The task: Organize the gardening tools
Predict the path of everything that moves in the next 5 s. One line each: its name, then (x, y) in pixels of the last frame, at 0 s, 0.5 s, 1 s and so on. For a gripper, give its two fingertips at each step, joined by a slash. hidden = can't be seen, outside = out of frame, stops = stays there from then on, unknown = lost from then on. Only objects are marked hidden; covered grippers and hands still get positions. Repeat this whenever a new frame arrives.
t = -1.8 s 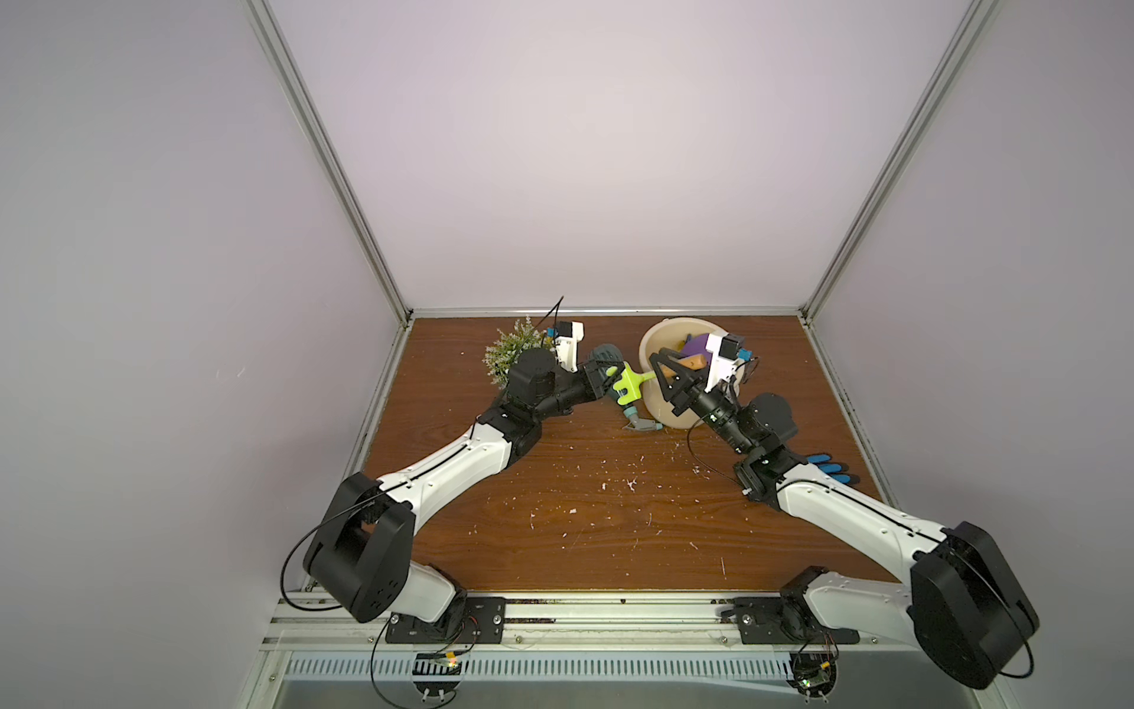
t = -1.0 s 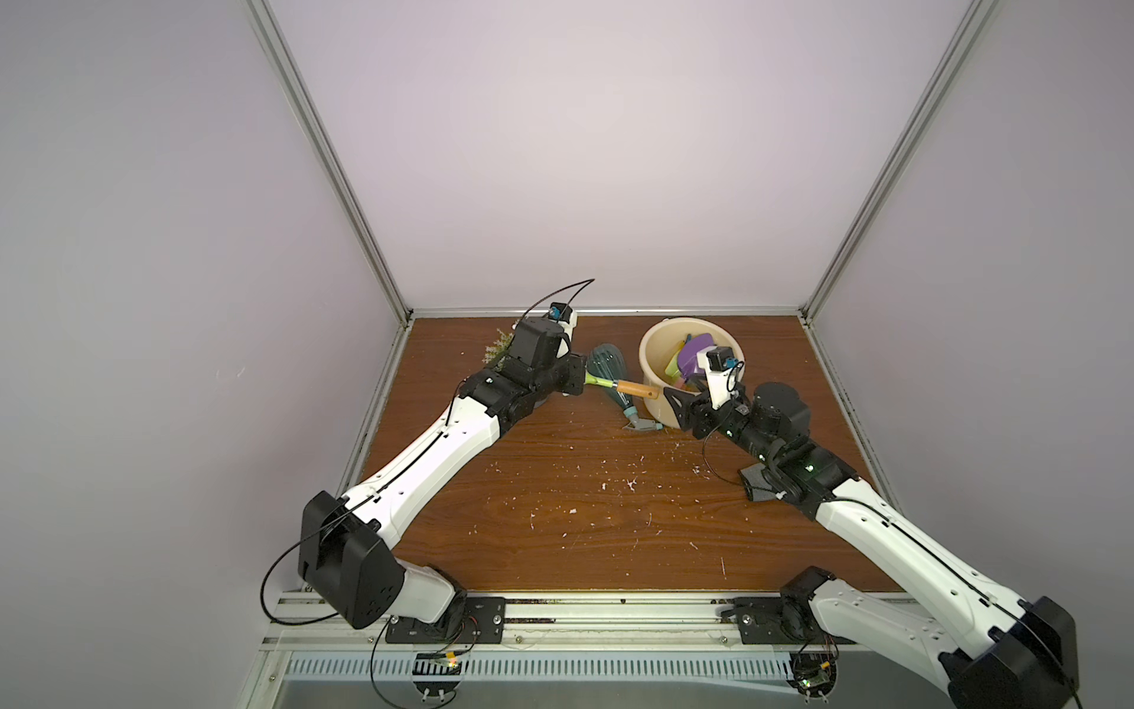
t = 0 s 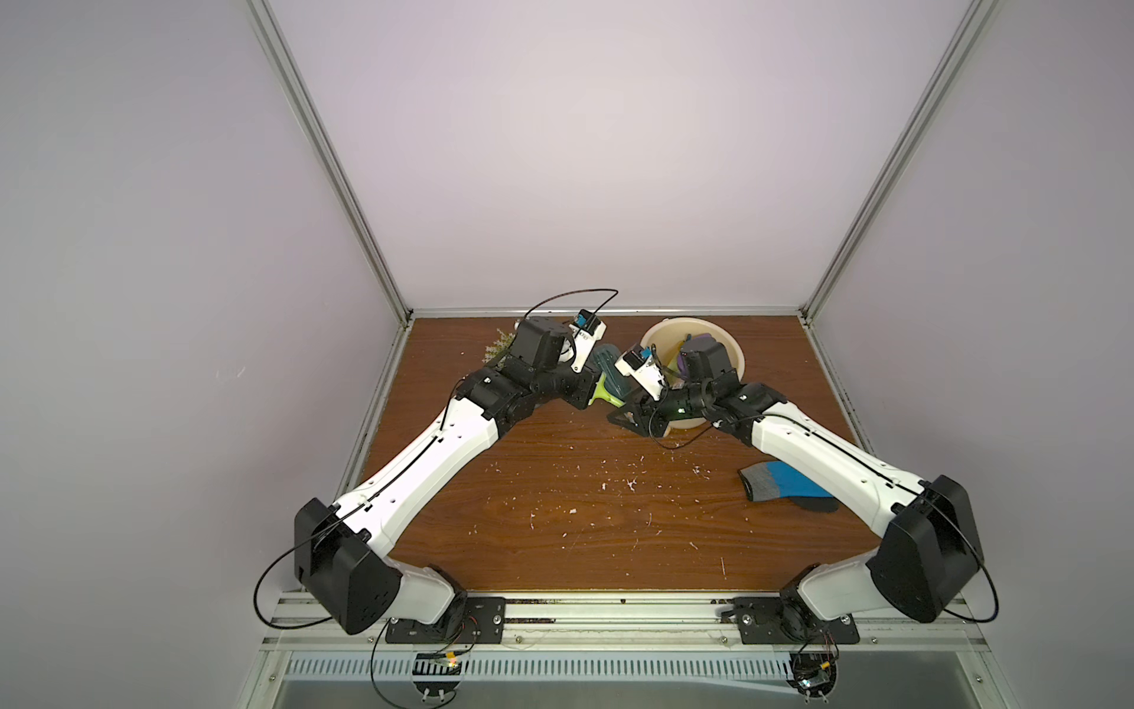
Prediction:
green hand rake with wooden handle: (617, 399) (625, 386) (635, 372) (678, 336) (684, 335) (677, 360) stops
robot's left gripper: (600, 373)/(602, 373) (600, 375)/(608, 380) (529, 338)/(568, 345) (534, 369)/(570, 371) (546, 376)/(577, 377) (565, 390)/(595, 392) (572, 394)/(602, 396) (588, 408)/(617, 411) (598, 404)/(633, 405) (603, 406)/(636, 406) (598, 411)/(625, 413)
robot's right gripper: (608, 417)/(615, 404) (607, 418)/(611, 412) (629, 376)/(635, 371) (673, 332)/(682, 330) (673, 332)/(682, 331) (669, 330)/(696, 327) (684, 328)/(717, 326) (704, 355)/(739, 352) (702, 378)/(736, 374) stops

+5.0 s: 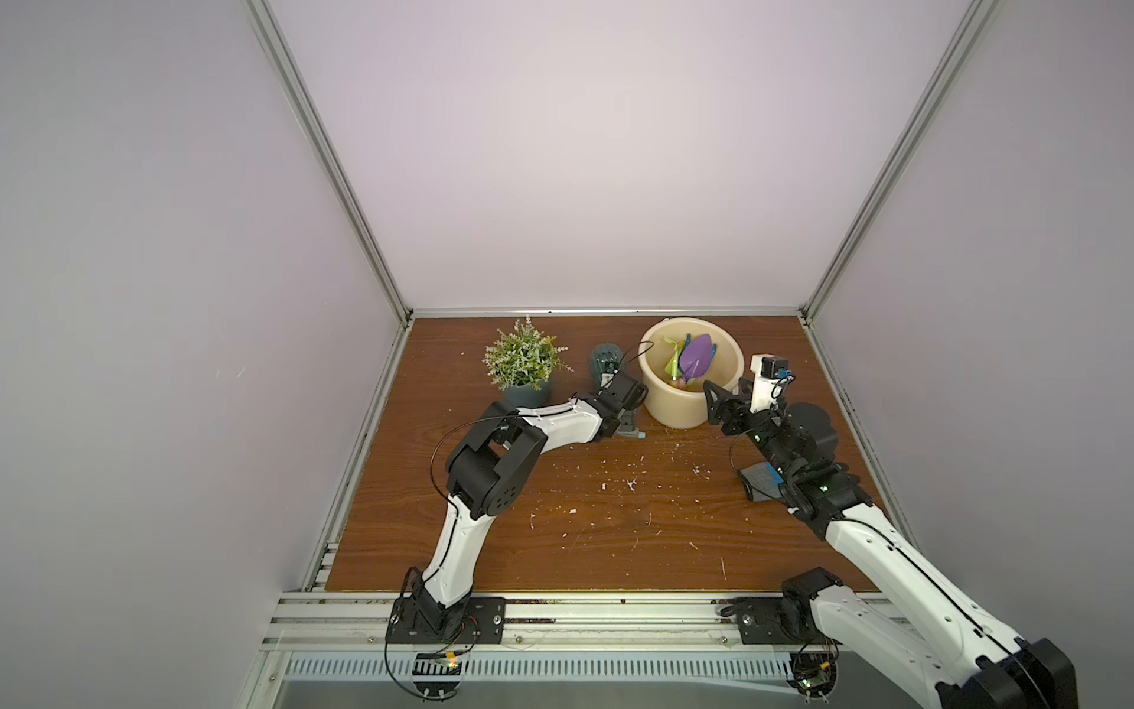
teal spray bottle: (613, 388) (610, 392) (613, 393) (611, 369) (613, 332) (615, 310) (611, 305) (609, 304) (607, 302) (603, 302) (603, 312)
robot's left gripper: (599, 410)/(627, 412) (590, 421)/(608, 425) (597, 421)/(609, 425) (596, 401)/(609, 403) (612, 366)/(625, 363) (626, 347)/(636, 341) (627, 349)/(636, 342) (624, 345)/(631, 338) (630, 343)/(637, 336) stops
robot's right gripper: (703, 383)/(737, 379) (695, 386)/(727, 381) (691, 388)/(722, 382) (683, 401)/(712, 392) (654, 421)/(678, 402) (635, 393)/(659, 375) (633, 359)/(648, 350) (625, 360)/(640, 351) (623, 363)/(637, 354) (632, 356)/(637, 353) (638, 361)/(643, 358)

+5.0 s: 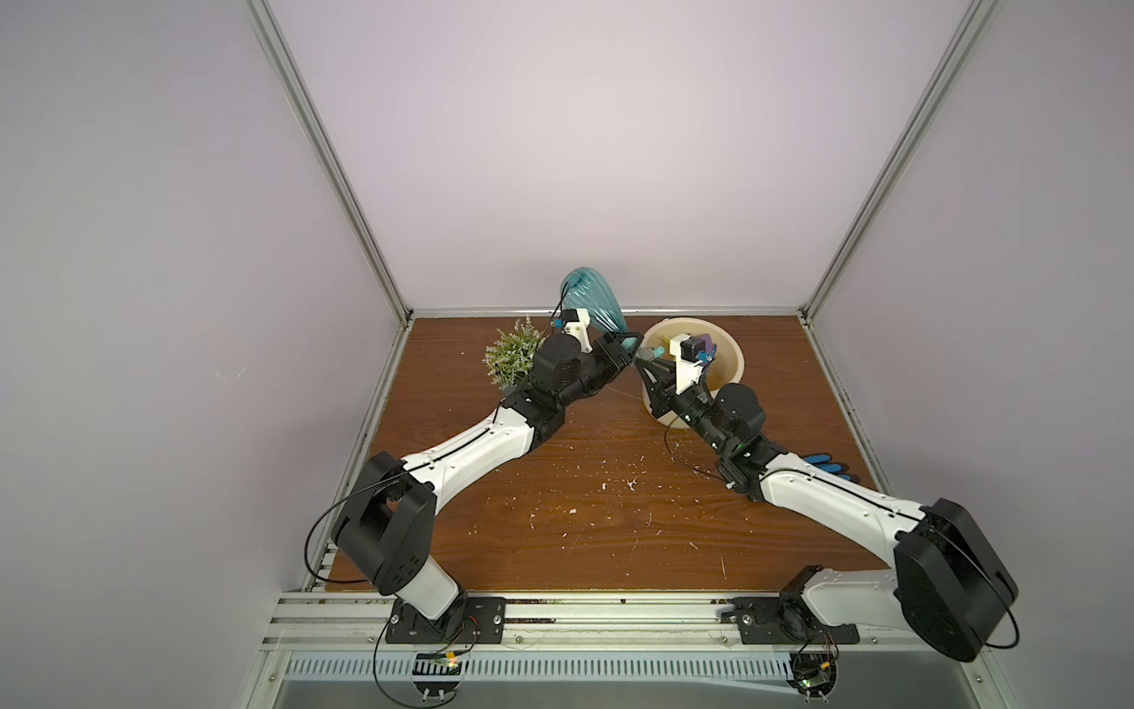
teal spray bottle: (602, 310) (613, 331) (618, 345) (616, 359) (609, 370) (608, 382) (617, 397) stops
robot's left gripper: (630, 347)/(641, 335) (618, 361)/(637, 348) (574, 371)/(605, 365) (594, 371)/(624, 399) (617, 379)/(636, 418) (634, 373)/(647, 404) (642, 386)/(648, 401) (635, 384)/(645, 397) (626, 376)/(639, 384) (617, 371)/(631, 377) (618, 371)/(631, 377)
robot's right gripper: (636, 361)/(641, 358) (654, 370)/(660, 366) (666, 361)/(672, 356) (658, 377)/(663, 373) (654, 386)/(659, 382) (652, 395)/(656, 391) (650, 397)/(656, 392) (671, 379)/(697, 366) (691, 381)/(719, 368) (698, 373)/(728, 361) (699, 371)/(731, 360)

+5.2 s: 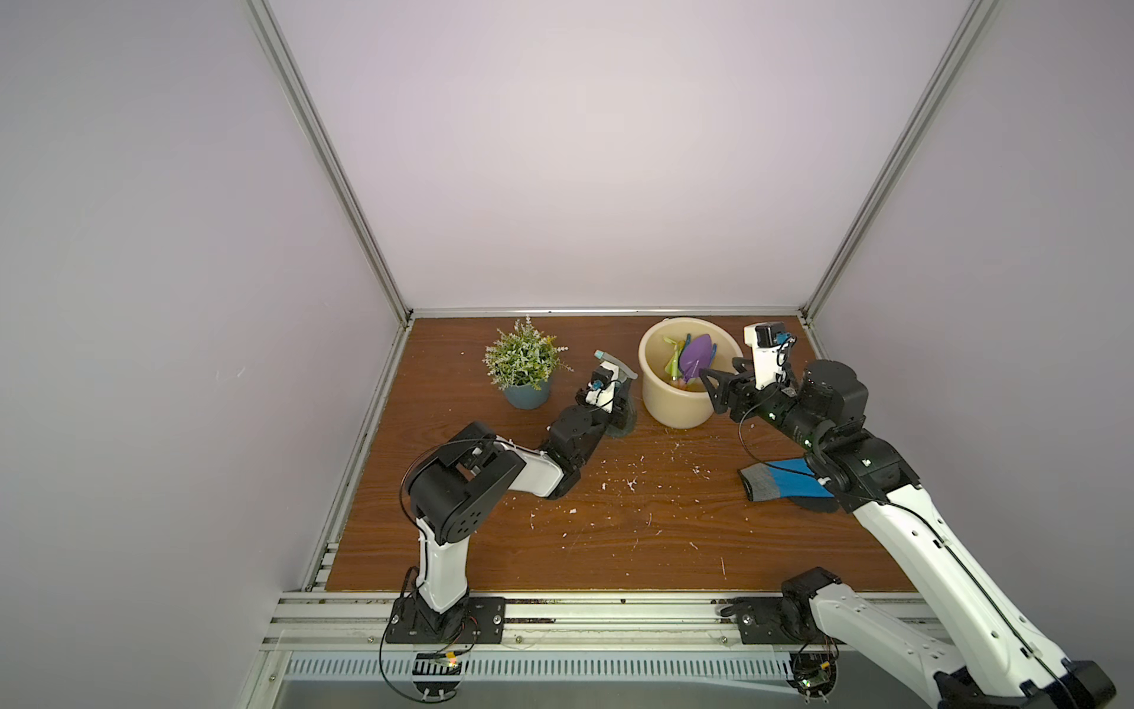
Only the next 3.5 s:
robot's left gripper: (617, 370)/(632, 377) (612, 367)/(639, 380) (609, 367)/(641, 383) (596, 378)/(633, 398) (533, 388)/(577, 396) (441, 410)/(486, 399) (428, 423)/(471, 413) (434, 415)/(478, 408)
robot's right gripper: (699, 370)/(731, 360) (699, 370)/(731, 359) (700, 370)/(731, 359) (696, 374)/(727, 364) (709, 366)/(753, 363) (767, 406)/(816, 419) (760, 416)/(807, 427) (747, 413)/(792, 419)

